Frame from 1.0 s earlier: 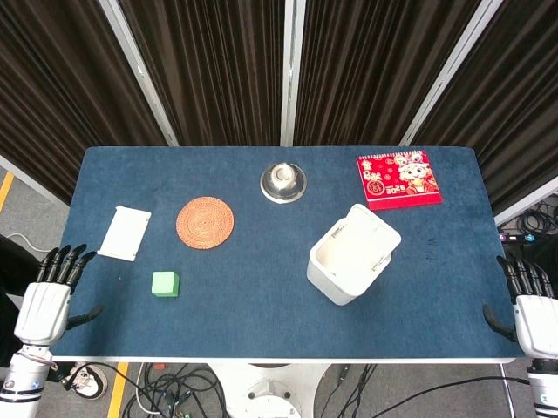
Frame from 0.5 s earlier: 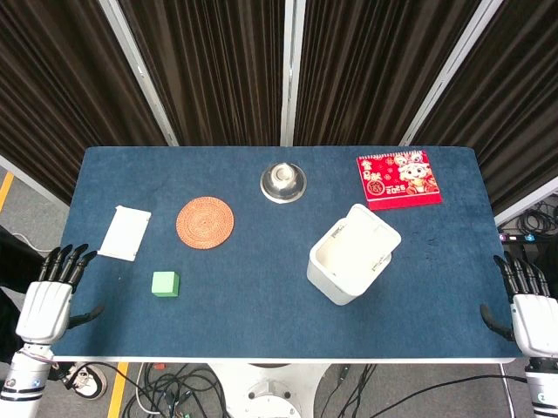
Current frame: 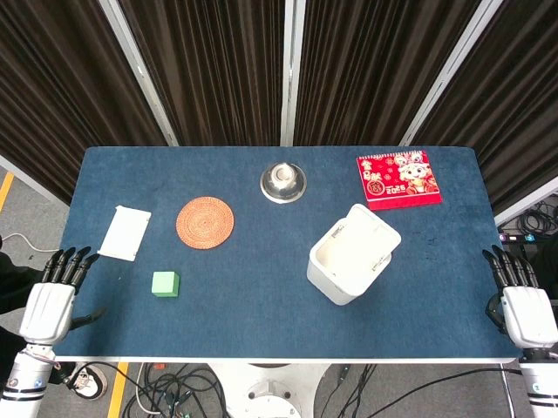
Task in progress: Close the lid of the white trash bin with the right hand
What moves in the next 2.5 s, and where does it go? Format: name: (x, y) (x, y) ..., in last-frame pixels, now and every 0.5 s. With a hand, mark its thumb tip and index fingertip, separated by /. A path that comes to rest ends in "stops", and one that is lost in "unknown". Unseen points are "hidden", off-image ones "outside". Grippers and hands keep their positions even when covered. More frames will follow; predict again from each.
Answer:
white trash bin lid: (371, 233) (370, 234) (366, 235) (352, 249) (350, 257) (350, 256)
right hand: (487, 310)/(483, 251) (440, 288)/(425, 229) (405, 292)/(382, 233) (380, 307)/(350, 257) (376, 311)/(341, 268) (376, 310)/(341, 269)

